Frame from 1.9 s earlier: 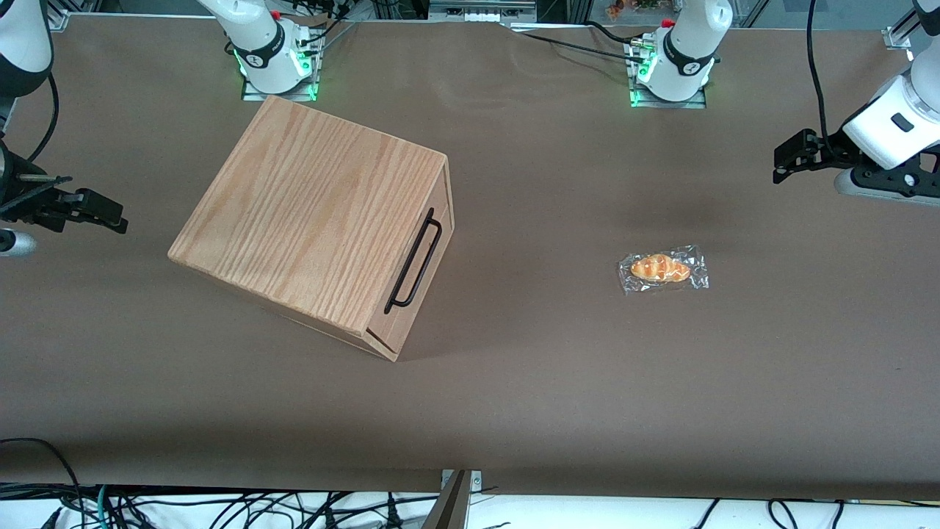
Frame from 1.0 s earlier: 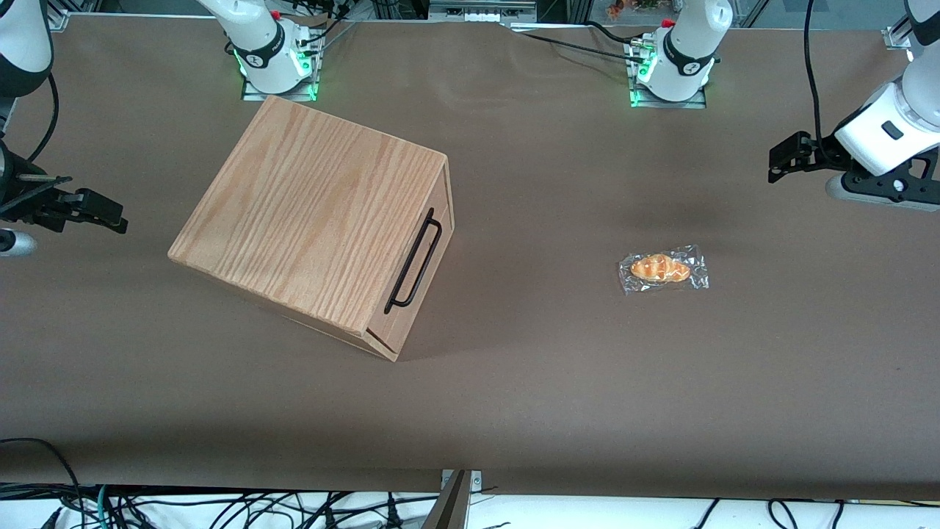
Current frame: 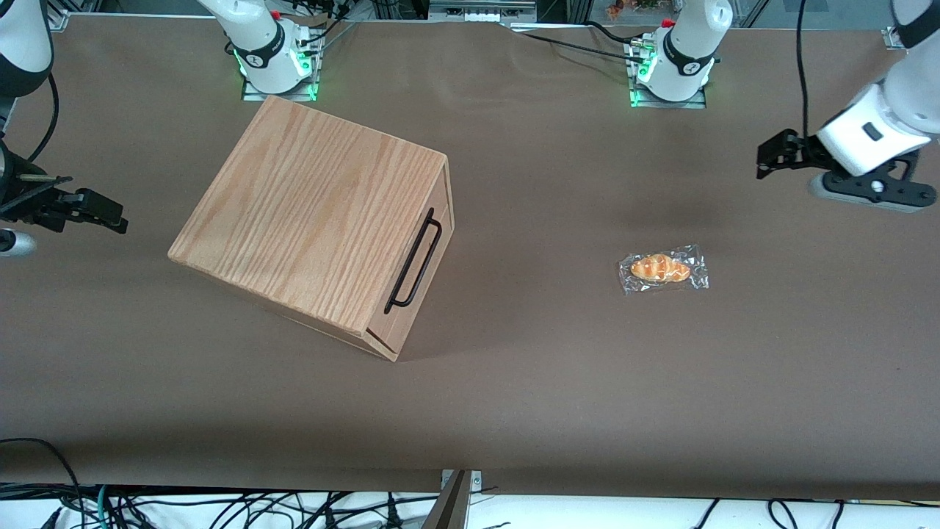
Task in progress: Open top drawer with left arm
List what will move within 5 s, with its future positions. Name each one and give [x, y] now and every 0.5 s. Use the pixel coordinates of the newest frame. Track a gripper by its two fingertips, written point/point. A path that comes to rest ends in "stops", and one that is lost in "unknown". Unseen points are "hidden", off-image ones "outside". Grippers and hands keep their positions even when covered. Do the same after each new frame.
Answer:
wooden top drawer with black handle: [352, 237] [352, 237] [352, 237] [352, 237] [352, 237] [352, 237] [352, 237] [355, 238] [367, 242] [389, 251] [407, 258]
gripper: [758, 173]/[817, 184] [653, 187]/[702, 209] [551, 230]/[597, 252] [479, 256]/[526, 270] [437, 262]/[482, 277] [421, 258]/[466, 274] [422, 262]/[465, 278] [424, 263]/[466, 282] [439, 274]/[481, 294] [457, 282]/[499, 303] [474, 289]/[516, 310]

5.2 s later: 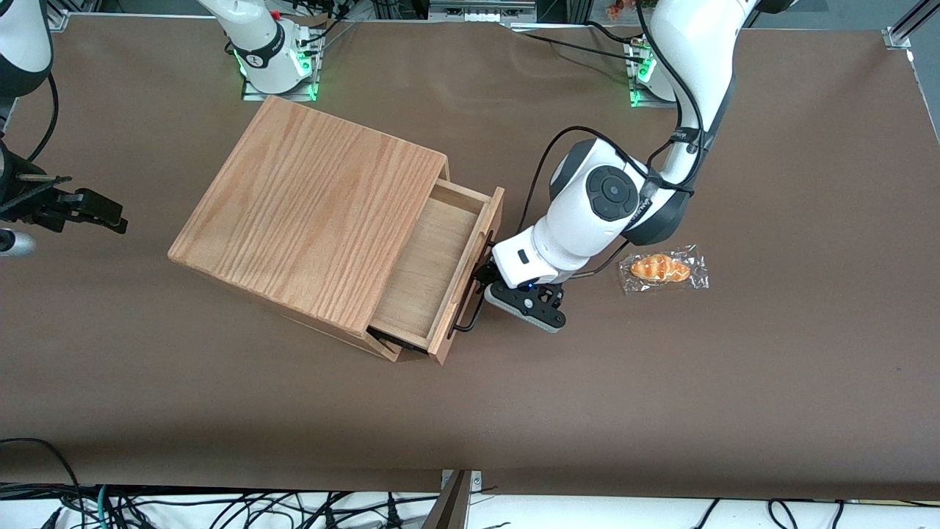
wooden top drawer with black handle: [413, 260] [419, 263] [425, 266] [431, 269] [438, 271] stops
gripper: [480, 291]/[521, 312] [487, 293]/[528, 314] [493, 295]/[535, 316] [497, 297]/[539, 318] [505, 300]/[546, 322] [510, 302]/[552, 324] [510, 302]/[551, 323] [533, 279]/[576, 302] [653, 245]/[701, 264] [741, 219]/[797, 232] [758, 203]/[814, 204]

